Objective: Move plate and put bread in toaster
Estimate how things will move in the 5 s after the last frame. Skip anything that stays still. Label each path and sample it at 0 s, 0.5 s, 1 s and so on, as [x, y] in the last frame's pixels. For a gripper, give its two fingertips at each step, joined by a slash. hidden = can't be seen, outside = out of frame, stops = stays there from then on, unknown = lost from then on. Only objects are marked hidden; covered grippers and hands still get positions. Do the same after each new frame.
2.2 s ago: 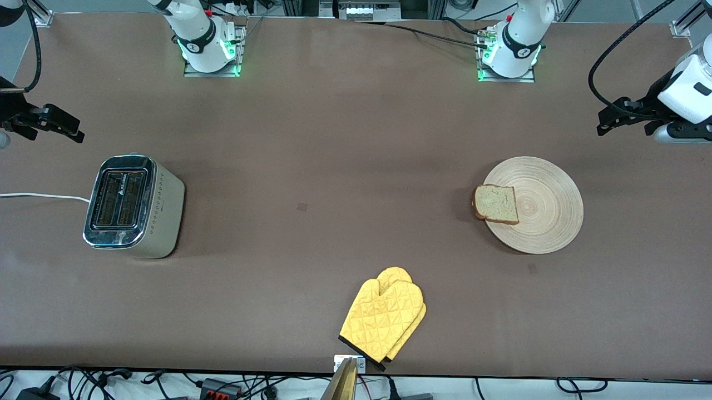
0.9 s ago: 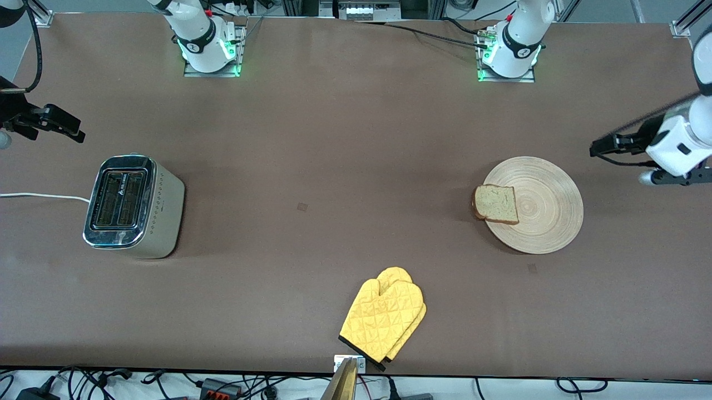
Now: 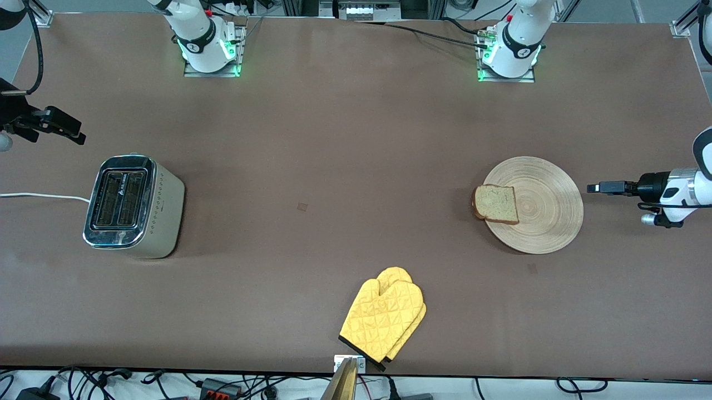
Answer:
round wooden plate: [533, 204] [533, 204] [533, 204] [531, 204] [521, 204] [493, 203] [446, 198] [394, 192] [354, 189] [348, 193] [342, 197]
slice of bread: [496, 203] [496, 203] [496, 203] [493, 204] [481, 205] [452, 203] [406, 197] [355, 190] [316, 187] [309, 192] [305, 196]
robot's left gripper: [588, 189]/[607, 192] [576, 191]/[590, 195] [566, 190]/[580, 194] [557, 191]/[565, 194] [554, 189]/[555, 189] [527, 188]/[528, 189] [477, 187]/[477, 187] [417, 184]/[418, 184] [389, 178]/[390, 179] [381, 182]/[383, 183] [378, 185]/[380, 186]
robot's right gripper: [38, 137]/[81, 140] [37, 138]/[80, 141] [36, 139]/[80, 142] [36, 140]/[79, 143] [66, 152]/[107, 152] [119, 176]/[157, 172] [127, 175]/[165, 169] [135, 181]/[171, 176] [155, 190]/[190, 185] [175, 187]/[207, 184] [195, 188]/[223, 186]

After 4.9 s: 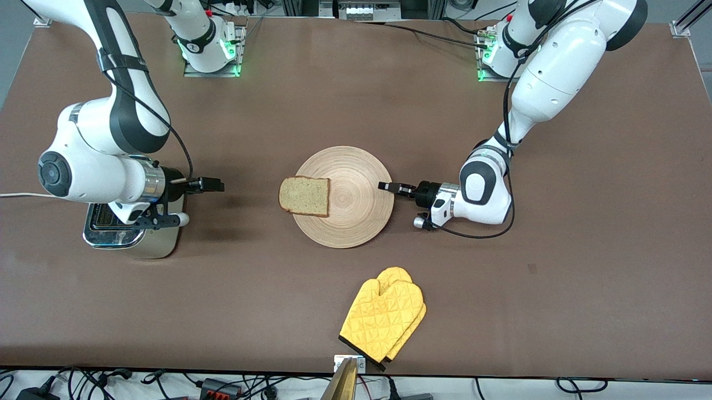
slice of bread: [305, 196] [306, 195] [308, 194] [308, 194] [308, 194] [308, 195] [298, 199] [235, 200] [170, 189] [107, 179] [111, 189]
robot's left gripper: [378, 185]/[379, 185] [378, 187]/[383, 189] [418, 200]/[422, 202] [493, 199]/[497, 203] [545, 193]/[553, 199] [583, 180]/[606, 188] [601, 167]/[644, 178] [584, 168]/[627, 181] [591, 169]/[635, 176] [585, 156]/[630, 158] [581, 145]/[622, 144]
robot's right gripper: [191, 187]/[220, 185] [211, 186]/[236, 186] [237, 188]/[262, 187] [257, 188]/[281, 190] [272, 186]/[295, 187] [282, 185]/[294, 186] [288, 190]/[290, 190] [205, 186]/[208, 186] [103, 164]/[107, 164] [82, 165]/[86, 166] [87, 181]/[91, 181]

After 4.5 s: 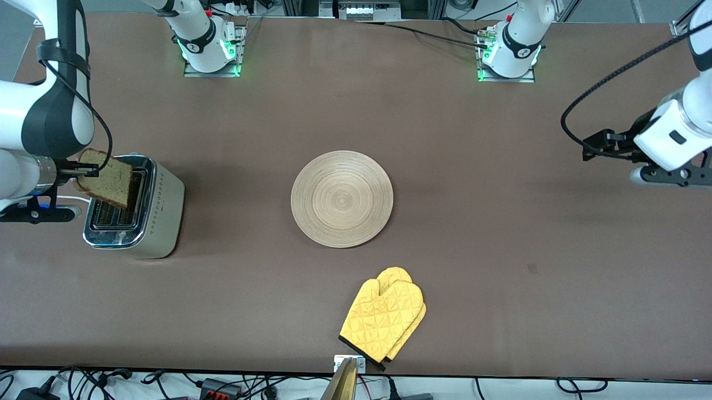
slice of bread: [107, 179] [111, 188] [115, 195] [118, 193] [121, 194] stops
robot's left gripper: [585, 157]/[630, 159] [582, 145]/[623, 145] [577, 141]/[620, 140] stops
robot's right gripper: [82, 165]/[86, 165] [87, 180]/[91, 181] [93, 185]/[97, 185] [102, 182]/[106, 182] [104, 184]/[121, 185] [57, 187]/[102, 189] [43, 182]/[86, 185] [48, 183]/[90, 189] [26, 180]/[67, 185] [24, 178]/[66, 184] [37, 163]/[78, 167]

